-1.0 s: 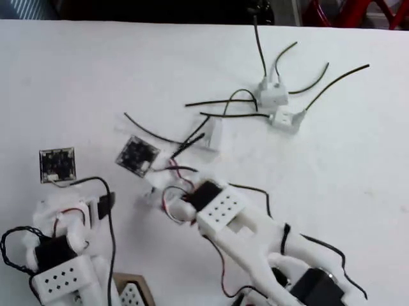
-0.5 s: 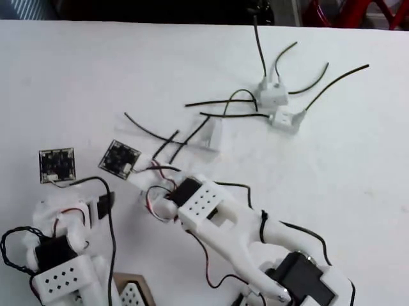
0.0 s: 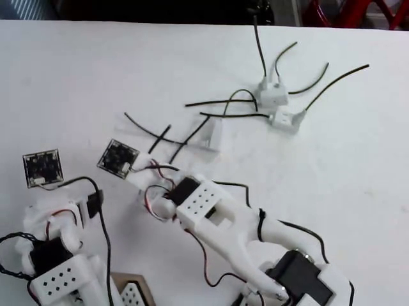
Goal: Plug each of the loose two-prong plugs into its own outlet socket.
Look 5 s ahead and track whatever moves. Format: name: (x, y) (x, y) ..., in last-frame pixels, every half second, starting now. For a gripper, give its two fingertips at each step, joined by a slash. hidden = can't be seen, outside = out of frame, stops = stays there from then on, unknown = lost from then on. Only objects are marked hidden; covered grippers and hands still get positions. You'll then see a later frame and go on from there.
white socket with plug and black wires: (148, 180) (155, 174) (163, 169) (170, 163) (195, 146) (198, 146) stops
white socket with plug and looped wire: (213, 136) (214, 136) (215, 136) (215, 136) (226, 133) stops
white socket with plug and green-striped wires: (275, 96) (275, 96) (275, 96) (275, 96) (283, 99) stops
left gripper: (100, 194)/(93, 199) (100, 194)/(93, 199) (100, 194)/(93, 199) (100, 194)/(93, 199) (100, 194)/(93, 199) (100, 194)/(93, 199) (104, 193)/(97, 197) (110, 195)/(103, 197) (112, 201)/(105, 202) (116, 205)/(108, 206) (119, 210)/(111, 210)
right gripper: (141, 189)/(153, 177) (147, 183)/(160, 171) (154, 176)/(167, 165) (160, 170)/(174, 159) (178, 147)/(198, 139) (181, 148)/(204, 137) (202, 161)/(223, 152) (224, 176)/(242, 173) (230, 181)/(245, 182) (231, 196)/(243, 195) (232, 211)/(241, 208)

